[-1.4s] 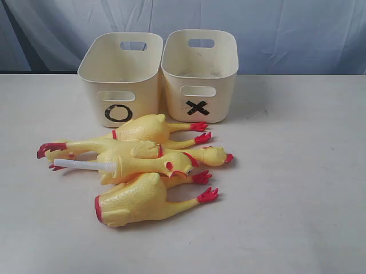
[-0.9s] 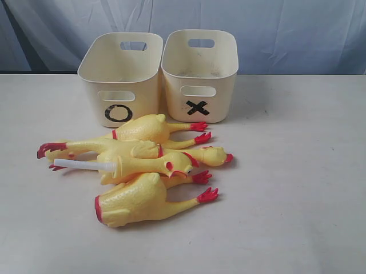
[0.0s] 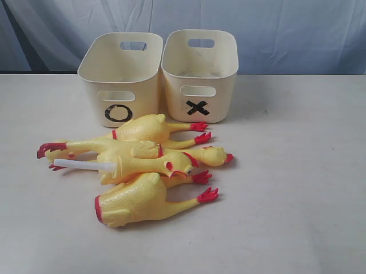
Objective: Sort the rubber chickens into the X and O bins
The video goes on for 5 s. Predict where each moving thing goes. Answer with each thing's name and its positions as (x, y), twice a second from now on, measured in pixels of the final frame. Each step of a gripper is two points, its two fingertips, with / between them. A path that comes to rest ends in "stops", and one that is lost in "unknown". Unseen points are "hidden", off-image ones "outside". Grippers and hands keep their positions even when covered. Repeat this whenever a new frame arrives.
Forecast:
robot's right gripper: outside outside outside outside outside (335, 136)/(335, 136) (278, 150)/(278, 150) (212, 157)/(212, 157) (143, 153)/(143, 153) (129, 171)/(135, 146) (129, 177)/(136, 144)

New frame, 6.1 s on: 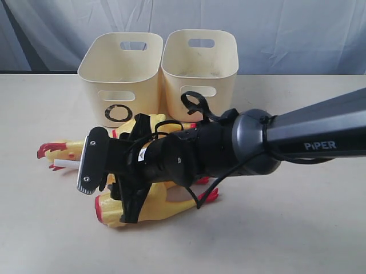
rubber chicken head with white tube: (136, 166) (128, 161) (120, 156) (137, 124) (171, 73) (202, 29) (203, 31) (205, 40) (202, 53) (201, 65) (203, 67)
robot's right gripper: (111, 186)/(116, 152) (112, 180)/(115, 155) (109, 177)/(114, 151) (94, 129)/(101, 100) (112, 40)/(132, 15) (177, 13)/outside outside (182, 20)/(200, 14) (181, 27)/(199, 21) (177, 28)/(202, 20) (175, 17)/(201, 8)

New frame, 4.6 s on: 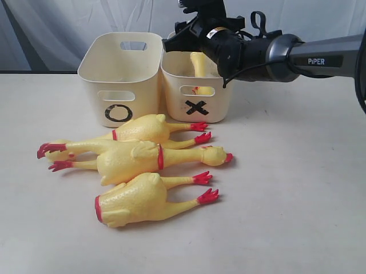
headless rubber chicken body: (148, 200) (148, 200) (148, 200) (148, 200) (148, 200) (148, 200) (149, 202) (154, 209) (150, 204) (111, 146) (83, 41)
robot's right gripper: (177, 28)/(202, 20) (172, 17)/(198, 8) (171, 47)/(194, 31) (158, 124)/(167, 98) (147, 167)/(153, 138) (139, 195)/(145, 159) (142, 200)/(147, 165) (142, 207)/(148, 176) (156, 219)/(159, 194) (109, 151)/(121, 126) (83, 47)/(105, 26)

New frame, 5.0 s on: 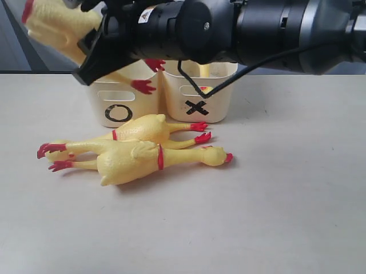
rubber chicken head with white tube: (204, 67) (204, 67) (204, 67) (208, 67) (212, 67) (215, 67) stops
headless rubber chicken body: (83, 41) (156, 9) (178, 24) (181, 32) (183, 39) (187, 53) (192, 70) (194, 80) stops
robot's right gripper: (83, 47)/(105, 26) outside (168, 15)/(190, 7) (178, 36)/(200, 35) (180, 40)/(201, 41) (177, 39)/(204, 41) (176, 37)/(204, 38) outside outside (300, 80)/(300, 80) (320, 195)/(320, 194)

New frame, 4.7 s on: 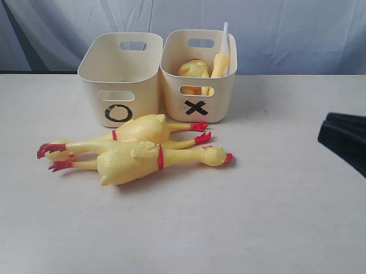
whole rubber chicken: (135, 159) (135, 159) (135, 159) (135, 159) (135, 159) (135, 159) (135, 159) (135, 159) (133, 161) (131, 164) (116, 162)
robot's left gripper: outside outside outside (56, 68)/(72, 88) (138, 107)/(143, 131) (176, 121)/(184, 153) (196, 131)/(203, 160) (186, 147)/(190, 175) (182, 152)/(186, 178) (181, 160)/(183, 178) (166, 158)/(168, 171)
robot's right gripper: (318, 127)/(319, 127) (325, 224)/(325, 224) (338, 234)/(338, 233) (338, 234)/(338, 233) (338, 234)/(338, 233) (337, 236)/(337, 236) (337, 239)/(337, 238) stops

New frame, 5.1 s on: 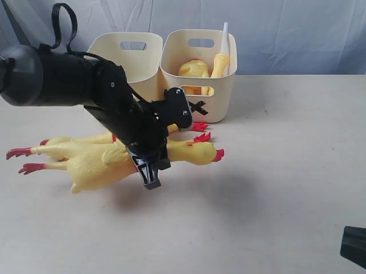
whole rubber chicken: (113, 161) (98, 116) (68, 81) (37, 46) (7, 11) (22, 7) (42, 3) (70, 11) (100, 26) (121, 43) (124, 52)
robot's left gripper: (165, 155)/(168, 168) (151, 100)/(156, 113) (81, 7)/(93, 20) outside outside outside outside outside outside outside (114, 9)/(119, 5)

